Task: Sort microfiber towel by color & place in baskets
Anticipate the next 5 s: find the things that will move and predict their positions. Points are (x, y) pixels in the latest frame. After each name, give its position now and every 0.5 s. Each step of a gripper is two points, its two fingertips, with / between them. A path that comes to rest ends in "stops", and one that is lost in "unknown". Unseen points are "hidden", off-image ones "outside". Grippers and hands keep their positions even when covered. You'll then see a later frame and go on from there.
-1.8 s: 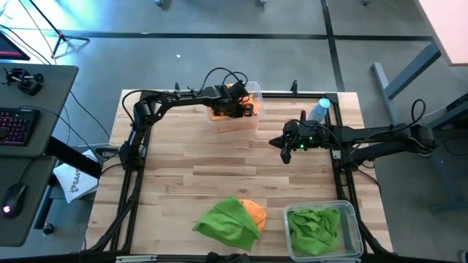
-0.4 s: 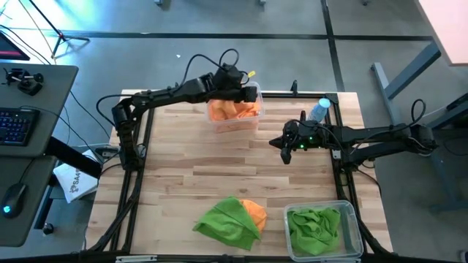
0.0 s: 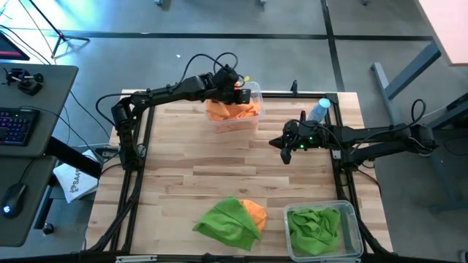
robot's left gripper: (241, 99)/(245, 99) (234, 92)/(238, 92) (230, 92)/(234, 93) (237, 112)/(240, 113) (236, 112)/(240, 112) (237, 97)/(241, 98) (243, 115)/(245, 118) (230, 132)/(230, 133) (201, 150)/(201, 150) (190, 165)/(190, 165) (188, 170)/(188, 170)
robot's right gripper: (269, 143)/(269, 143) (270, 138)/(270, 137) (270, 137)/(270, 137) (270, 137)/(270, 137) (270, 137)/(270, 137) (270, 137)/(270, 137) (270, 137)/(270, 137) (267, 137)/(267, 137) (252, 159)/(252, 159) (238, 191)/(239, 187) (237, 205)/(238, 197)

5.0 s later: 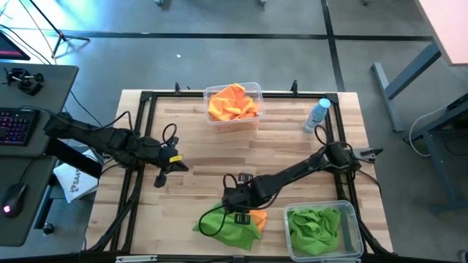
green microfiber towel: (227, 223) (228, 224) (230, 218) (245, 206) (261, 193) (281, 197) (304, 211) (321, 224) (316, 228) (313, 230) (312, 230)
robot's right gripper: (237, 205)/(238, 197) (236, 204)/(237, 200) (235, 195)/(235, 195) (246, 187)/(246, 187) (270, 181)/(270, 180) (292, 193)/(292, 193) (341, 213)/(341, 213) (344, 227)/(344, 227) (344, 233)/(344, 233) (330, 230)/(330, 230) (319, 235)/(319, 235)

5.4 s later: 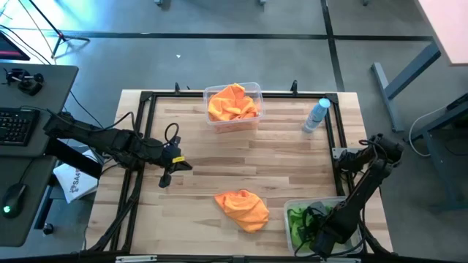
robot's left gripper: (192, 169)/(192, 169) (192, 168)/(192, 168) (192, 168)/(192, 168) (195, 164)/(195, 164) (199, 161)/(199, 161) (217, 165)/(217, 165) (222, 184)/(222, 184) (219, 197)/(219, 197) (219, 198)/(219, 199) (220, 195)/(221, 199) (220, 188)/(221, 192)
robot's right gripper: (316, 230)/(316, 230) (311, 237)/(317, 235) (311, 224)/(318, 222) (289, 186)/(295, 184) (265, 173)/(265, 173) (279, 155)/(279, 155) (284, 157)/(284, 157) stops

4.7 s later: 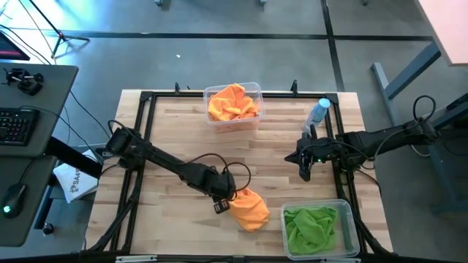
orange microfiber towel: (246, 209) (246, 210) (241, 205) (223, 170) (219, 141) (222, 109) (226, 81) (237, 73) (224, 75) (231, 97) (231, 99)
robot's left gripper: (222, 191)/(223, 195) (218, 191)/(218, 194) (213, 189)/(213, 190) (211, 156)/(211, 156) (208, 115)/(208, 115) (211, 57)/(211, 57) (227, 39)/(227, 39) (222, 16)/(222, 16) (227, 29)/(227, 29) (230, 62)/(230, 62) (240, 105)/(240, 105)
robot's right gripper: (285, 159)/(285, 159) (284, 159)/(284, 159) (284, 159)/(284, 159) (284, 159)/(284, 159) (284, 159)/(284, 159) (284, 155)/(284, 155) (285, 144)/(285, 144) (286, 139)/(286, 139) stops

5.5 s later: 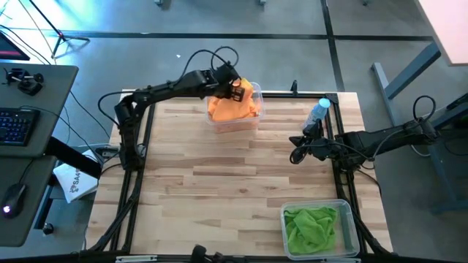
robot's left gripper: (229, 91)/(229, 91) (235, 109)/(235, 109) (237, 113)/(237, 113) (240, 112)/(242, 112) (241, 105)/(243, 105) (237, 100)/(240, 103) (238, 133)/(238, 133) (239, 152)/(239, 152) (210, 156)/(210, 156) (196, 151)/(196, 151) (189, 148)/(189, 148)
robot's right gripper: (289, 139)/(289, 139) (289, 139)/(289, 139) (289, 140)/(289, 140) (289, 141)/(289, 141) (290, 142)/(290, 142) (294, 142)/(294, 142) (293, 150)/(293, 150) (288, 154)/(288, 154) (288, 152)/(288, 152) (288, 148)/(288, 148) (288, 147)/(288, 147)

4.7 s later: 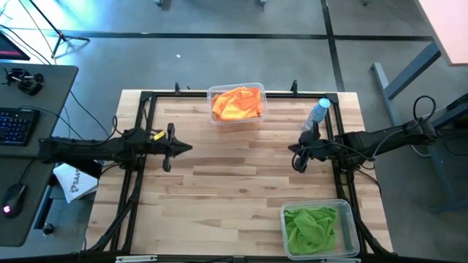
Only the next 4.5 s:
robot's right gripper: (288, 148)/(288, 148) (288, 147)/(288, 147) (288, 147)/(288, 147) (288, 147)/(288, 147) (287, 153)/(287, 153) (289, 156)/(289, 156) (295, 160)/(295, 160) (295, 155)/(295, 155) (294, 149)/(294, 149) (294, 148)/(294, 148)

